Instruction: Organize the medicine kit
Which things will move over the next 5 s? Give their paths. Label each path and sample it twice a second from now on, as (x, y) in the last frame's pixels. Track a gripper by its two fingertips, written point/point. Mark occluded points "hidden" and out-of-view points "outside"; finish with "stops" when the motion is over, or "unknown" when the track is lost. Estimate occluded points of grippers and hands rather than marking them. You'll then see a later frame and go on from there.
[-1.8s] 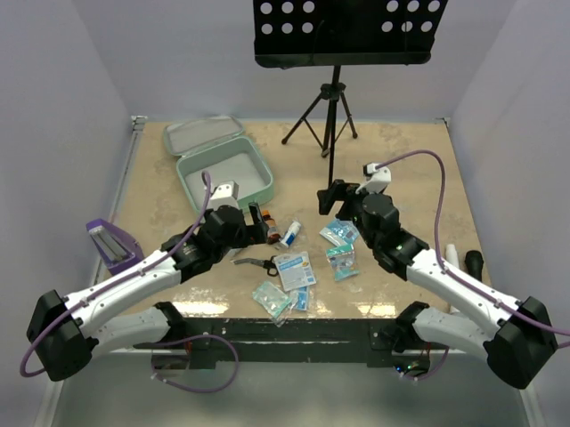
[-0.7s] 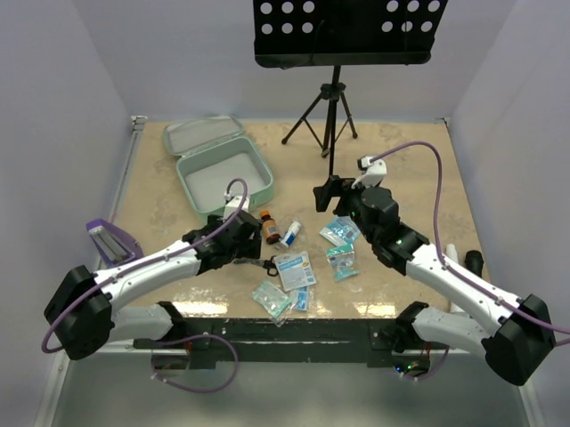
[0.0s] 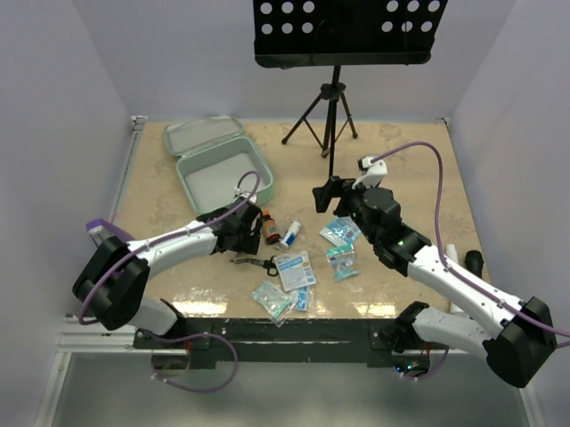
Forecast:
white plastic bottle: (240, 243) (240, 243) (236, 207) (234, 179) (242, 177) (248, 171) (250, 167) stops
robot's left gripper: (226, 241)/(251, 246) (234, 239)/(248, 243) (234, 226)/(248, 230) (222, 189)/(236, 185) (236, 177)/(247, 171) (239, 176)/(247, 168) (244, 169)/(251, 160) (244, 169)/(253, 157) (234, 169)/(248, 159) (243, 235)/(269, 229) (253, 233)/(276, 227)

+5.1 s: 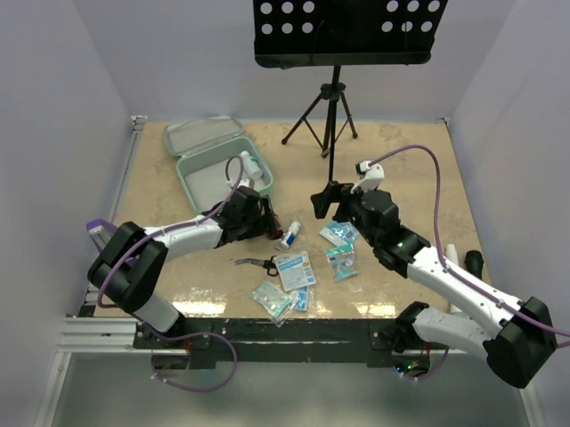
brown bottle with orange cap: (273, 225) (271, 225) (268, 225) (239, 186) (232, 175) (235, 171) stops
robot's left gripper: (255, 231)/(277, 225) (262, 226)/(281, 221) (266, 225)/(276, 223) (235, 182)/(245, 177) (233, 180)/(242, 174) (233, 171)/(241, 166) (231, 171)/(242, 164) (228, 171)/(242, 162) (265, 188)/(283, 187) (272, 235)/(293, 242) (278, 235)/(289, 239)

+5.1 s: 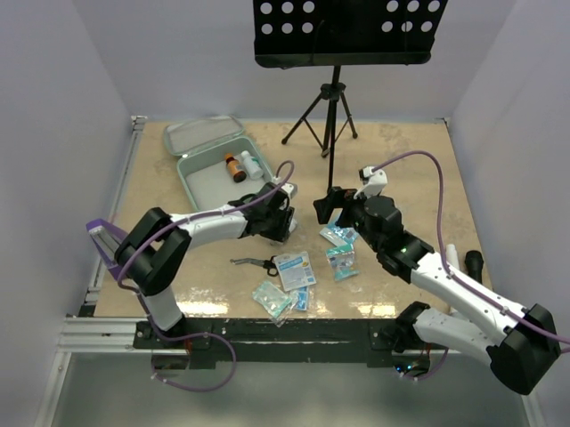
white and blue bandage roll: (286, 232) (285, 232) (284, 227) (284, 223) (281, 216) (224, 172) (224, 174) (224, 176) (224, 177) (224, 177) hidden
robot's left gripper: (278, 234)/(288, 237) (270, 204)/(290, 209) (277, 227)/(294, 231) (281, 231)/(289, 234) (281, 217)/(287, 219) (226, 175)/(232, 173) (222, 184)/(228, 181) (223, 177)/(231, 173) (217, 178)/(231, 170) (224, 174)/(242, 168) (239, 243)/(266, 239)
robot's right gripper: (315, 202)/(343, 200) (315, 202)/(343, 200) (315, 202)/(343, 200) (315, 202)/(343, 200) (314, 203)/(342, 201) (314, 203)/(342, 201) (314, 202)/(342, 201) (312, 205)/(340, 203) (312, 205)/(339, 203) (312, 204)/(340, 201) (307, 216)/(333, 214)

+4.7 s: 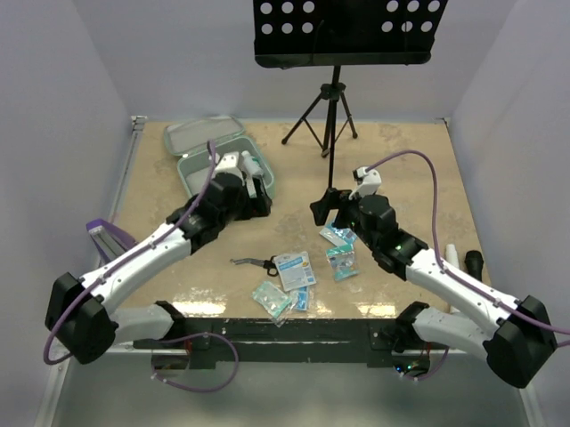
white gauze packet: (295, 270) (295, 270) (295, 270) (295, 270) (295, 271) (295, 272) (295, 272) (295, 273) (295, 276) (292, 276) (282, 244)
large blue pouch: (346, 222) (346, 222) (346, 222) (342, 221) (322, 226) (304, 232) stops
small teal zip bag: (342, 262) (342, 262) (342, 262) (342, 262) (338, 266) (333, 270) stops
robot's left gripper: (241, 204)/(269, 201) (248, 257)/(271, 254) (255, 252)/(276, 250) (253, 248)/(275, 246) (252, 248)/(275, 246) (259, 240)/(283, 237) (251, 249)/(275, 248) (252, 249)/(274, 247) (251, 249)/(273, 248) (251, 250)/(273, 248) (246, 230)/(268, 228)
robot's right gripper: (311, 205)/(339, 202) (305, 234)/(329, 233) (345, 213)/(367, 224) (344, 214)/(359, 222) (325, 223)/(334, 225) (311, 225)/(326, 229) (305, 235)/(319, 235) (299, 262)/(310, 261) (295, 265)/(303, 263) (297, 265)/(297, 265) (284, 225)/(284, 225)

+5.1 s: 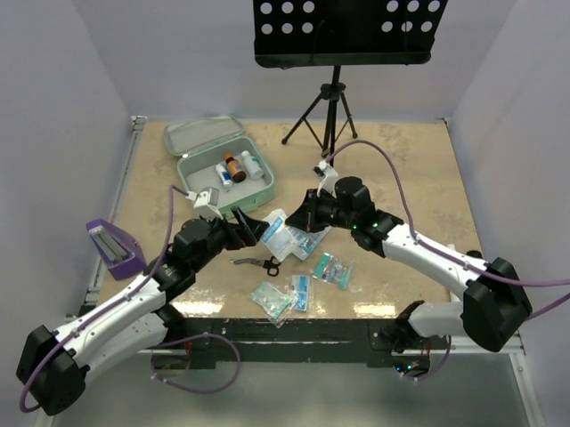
white gauze packet: (280, 235) (275, 222) (272, 221) (265, 217) (213, 175) (205, 185) stops
robot's left gripper: (245, 226)/(267, 223) (259, 229)/(274, 230) (268, 226)/(272, 226) (261, 222)/(261, 222) (211, 176)/(211, 175) (205, 188)/(205, 188) (204, 185)/(204, 185) (196, 183)/(205, 180) (188, 176)/(199, 172) (208, 186)/(220, 183) (253, 213)/(269, 214)
robot's right gripper: (287, 221)/(287, 221) (285, 208)/(286, 208) (283, 208)/(283, 208) (279, 207)/(296, 206) (295, 201)/(316, 199) (298, 206)/(319, 202) (298, 208)/(319, 205) (298, 209)/(319, 206) (298, 209)/(319, 206) (298, 211)/(320, 208) (308, 221)/(331, 223)

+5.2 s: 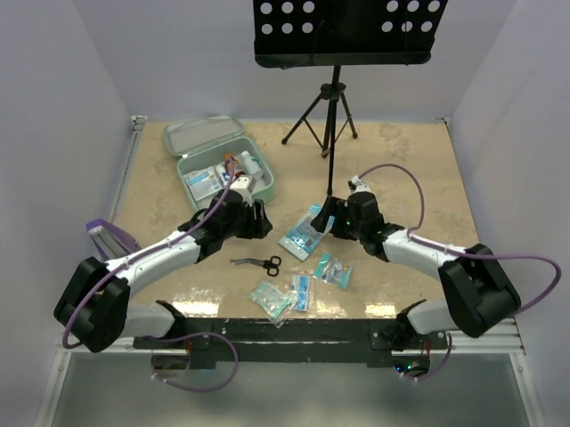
large blue pouch: (308, 233) (308, 232) (302, 235) (296, 239) (294, 239) (295, 239) (291, 230) (265, 190) (249, 171) (246, 178) (244, 184)
robot's left gripper: (256, 224)/(271, 226) (255, 230)/(269, 231) (256, 230)/(270, 231) (258, 234)/(280, 237) (278, 234)/(301, 245) (277, 232)/(294, 242) (286, 236)/(289, 237) (249, 180)/(254, 181) (225, 177)/(229, 179) (232, 175)/(236, 179) (228, 184)/(233, 188)
robot's right gripper: (312, 222)/(334, 228) (320, 207)/(339, 216) (321, 213)/(332, 216) (313, 222)/(324, 224) (322, 210)/(339, 213) (327, 213)/(344, 215) stops

